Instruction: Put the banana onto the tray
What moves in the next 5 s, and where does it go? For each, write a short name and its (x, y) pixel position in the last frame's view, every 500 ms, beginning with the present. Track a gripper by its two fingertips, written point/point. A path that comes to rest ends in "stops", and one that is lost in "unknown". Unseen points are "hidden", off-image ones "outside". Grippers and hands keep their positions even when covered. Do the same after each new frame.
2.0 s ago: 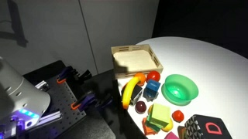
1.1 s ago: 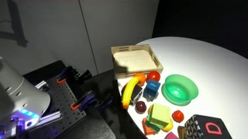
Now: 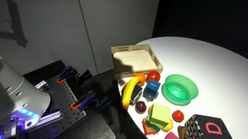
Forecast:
gripper: outside (132, 10)/(112, 2) (138, 33)/(121, 23) (139, 40)/(122, 30) (138, 44)/(121, 33) (135, 57)/(120, 46) (135, 70)/(120, 59) (136, 77)/(122, 67) (136, 84)/(123, 74) (136, 88)/(123, 78) (133, 88)/(127, 84)

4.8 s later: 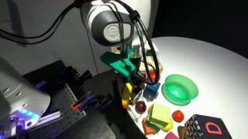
yellow banana: (129, 90) (132, 86) (134, 80) (134, 67) (132, 60) (128, 60) (124, 59) (123, 60) stops
gripper: (134, 89)/(125, 82) (136, 87)/(130, 82) (142, 78)/(135, 74) (140, 66)/(135, 63) (138, 59)/(133, 56) (133, 58)/(128, 56) (128, 57)/(124, 55) (127, 59)/(123, 57) (130, 60)/(121, 56) (133, 62)/(123, 57) (139, 65)/(128, 59)

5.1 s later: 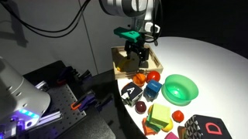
blue cube: (153, 87) (153, 87) (153, 87) (152, 89) (152, 90) (152, 90) (151, 89) (153, 86) (156, 79) (160, 78) (163, 81)
gripper: (140, 66)/(129, 59) (147, 76)/(135, 67) (153, 83)/(140, 73) (156, 86)/(142, 75) (158, 89)/(144, 78) (158, 93)/(144, 81) (154, 93)/(146, 86) (156, 90)/(148, 83) (160, 83)/(151, 76) (166, 80)/(155, 72) (171, 85)/(157, 76)

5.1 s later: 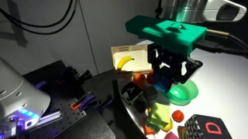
blue cube: (163, 81) (157, 91) (151, 100) (153, 102) (154, 103) (155, 105) (156, 106) (156, 106) (158, 106) stops
gripper: (171, 87)/(157, 77) (164, 101)/(151, 88) (161, 109)/(147, 95) (161, 111)/(149, 97) (162, 113)/(151, 98) (165, 114)/(153, 100) (164, 116)/(152, 101) (168, 119)/(151, 97) (170, 117)/(151, 93) (175, 111)/(155, 87) (172, 96)/(152, 74)

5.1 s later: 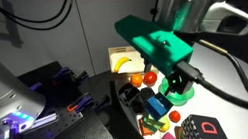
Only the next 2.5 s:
gripper: (171, 93)/(151, 72) (156, 70)/(136, 53) (135, 44)/(115, 31) (131, 20)/(108, 11) outside outside

